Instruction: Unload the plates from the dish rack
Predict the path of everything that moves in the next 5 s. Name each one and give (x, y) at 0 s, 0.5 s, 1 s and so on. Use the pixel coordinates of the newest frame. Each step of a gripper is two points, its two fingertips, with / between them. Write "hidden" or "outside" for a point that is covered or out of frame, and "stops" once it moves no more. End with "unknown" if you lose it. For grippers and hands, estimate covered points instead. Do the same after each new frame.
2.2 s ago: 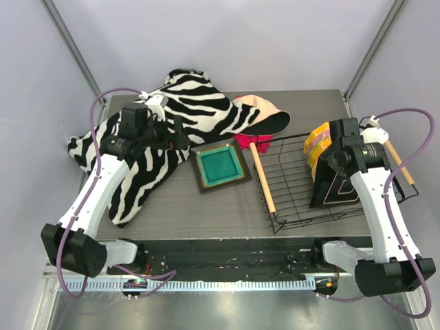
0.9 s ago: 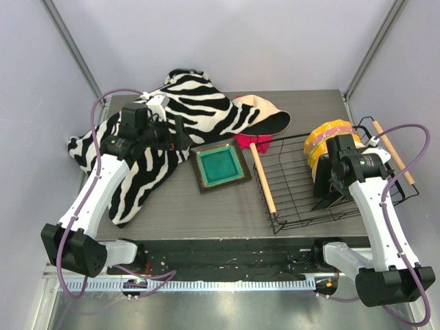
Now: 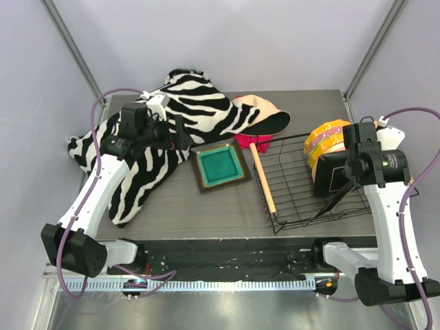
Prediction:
cream square plate with colorful flowers: (340, 195) (338, 199) (338, 203) (338, 204) (338, 204) (338, 204) (338, 204) (338, 204) (345, 195) (357, 176) (353, 160)
robot's left gripper: (172, 139)/(193, 140) (173, 139)/(194, 140) (173, 138)/(194, 140) (175, 139)/(195, 140) (181, 142)/(201, 144) (182, 142)/(202, 144) (181, 142)/(202, 145) (181, 143)/(202, 145) (181, 143)/(202, 145) (182, 143)/(202, 145) (186, 144)/(205, 146)
robot's right gripper: (357, 174)/(363, 177) (361, 167)/(362, 167) (335, 171)/(360, 190) (351, 167)/(369, 192) (352, 177)/(369, 202) (354, 190)/(372, 213) (351, 201)/(359, 212) (354, 206)/(358, 211) (363, 193)/(367, 197) (378, 175)/(382, 180) (368, 162)/(372, 166)

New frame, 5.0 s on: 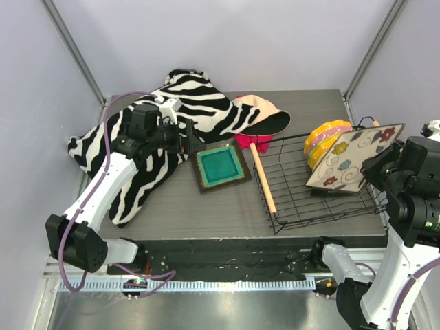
cream square plate with colorful flowers: (353, 159) (307, 135) (283, 131) (253, 142) (252, 142) (252, 145) (214, 141) (194, 152) (202, 163) (210, 165) (214, 162)
robot's left gripper: (187, 145)/(206, 147) (206, 143)/(216, 141) (223, 145)/(226, 139) (237, 148)/(241, 143) (234, 147)/(237, 144) (232, 146)/(232, 145) (189, 139)/(189, 138) (179, 158)/(180, 157) (187, 166)/(188, 165) (195, 165)/(196, 163) (199, 163)/(201, 160)
robot's right gripper: (366, 160)/(370, 164) (320, 138)/(323, 140) (304, 131)/(306, 132) (272, 141)/(273, 141) (271, 142)/(273, 142) (272, 143)/(275, 144) (283, 131)/(300, 133) (288, 130)/(307, 132) (287, 133)/(307, 136) stops

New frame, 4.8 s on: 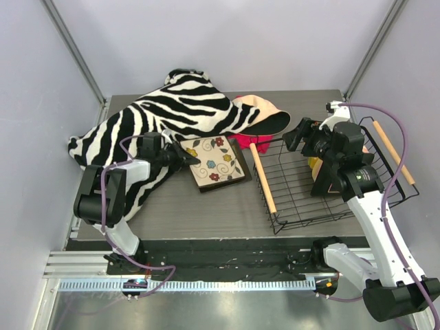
robot's left gripper: (198, 162)/(199, 161) (197, 165)/(202, 160) (191, 170)/(199, 165) (187, 169)/(192, 166) (191, 167)/(194, 166) (191, 166)/(198, 163) (181, 160)/(195, 155) (177, 126)/(194, 124) (176, 137)/(193, 135) stops
robot's right gripper: (284, 135)/(304, 137) (284, 135)/(304, 138) (283, 136)/(303, 138) (283, 136)/(302, 138) (282, 138)/(301, 141) (282, 139)/(301, 141) (289, 135)/(309, 140) (309, 137)/(335, 150) (330, 144)/(351, 163) (331, 155)/(351, 173) (341, 167)/(362, 186)

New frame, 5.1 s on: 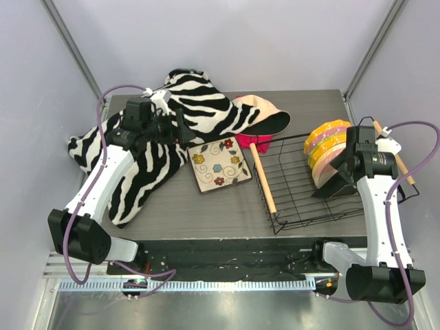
black square plate with white flowers: (340, 181) (340, 183) (341, 184) (342, 183) (345, 182) (345, 182) (344, 182) (343, 175) (337, 165) (323, 152) (301, 139)
robot's left gripper: (178, 136)/(195, 135) (178, 136)/(195, 135) (178, 136)/(195, 135) (178, 136)/(195, 135) (179, 136)/(195, 136) (180, 137)/(196, 136) (181, 137)/(197, 136) (182, 138)/(198, 137) (182, 138)/(198, 137) (184, 138)/(199, 137) (196, 138)/(207, 135)
robot's right gripper: (341, 169)/(361, 188) (338, 176)/(354, 192) (341, 178)/(352, 190) (344, 178)/(355, 187) (354, 171)/(364, 177) (357, 164)/(365, 168) (359, 165)/(365, 168) (359, 160)/(365, 163) (357, 152)/(363, 155) (347, 142)/(352, 145) (321, 132)/(325, 134)

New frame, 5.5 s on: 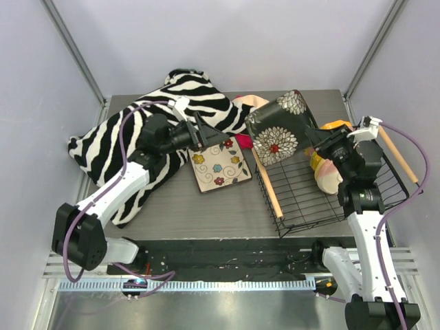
black square plate with white flowers: (281, 128) (254, 130) (249, 132) (221, 133) (198, 144) (203, 156) (211, 158) (215, 159) (215, 160) (217, 162) (221, 163)
robot's left gripper: (220, 141)/(228, 136) (237, 145)/(244, 140) (239, 139)/(240, 138) (211, 140)/(212, 139) (182, 149)/(183, 148) (193, 161)/(195, 160) (198, 162)/(200, 160) (201, 164)/(205, 162) (198, 164)/(206, 159) (191, 167)/(201, 163) (196, 168)/(207, 165)
robot's right gripper: (308, 129)/(311, 131) (281, 128)/(283, 129) (279, 133)/(281, 134) (287, 124)/(302, 129) (314, 117)/(337, 127) (313, 126)/(337, 136) (314, 131)/(338, 142) (311, 135)/(335, 145) (311, 136)/(334, 146) stops

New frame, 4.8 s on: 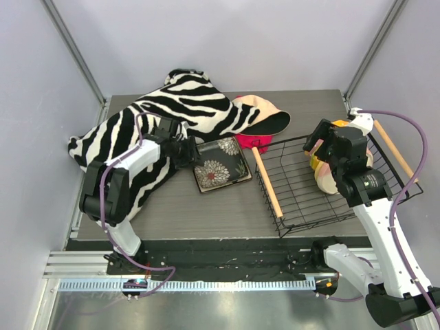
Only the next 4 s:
pink and cream round plate: (344, 168) (344, 168) (344, 168) (344, 168) (344, 168) (344, 168) (344, 168) (345, 171) (347, 178)
robot's left gripper: (194, 168)/(204, 164) (193, 166)/(207, 163) (181, 130)/(201, 129) (174, 128)/(196, 128) (174, 128)/(196, 128) (174, 128)/(196, 128) (176, 129)/(198, 129) (179, 130)/(200, 130) (180, 130)/(201, 130)
robot's right gripper: (309, 137)/(333, 147) (309, 138)/(333, 148) (332, 143)/(356, 159) (337, 150)/(359, 166) (338, 153)/(359, 168) (337, 152)/(357, 168) (334, 151)/(353, 167) (338, 156)/(357, 173) (343, 169)/(362, 187)

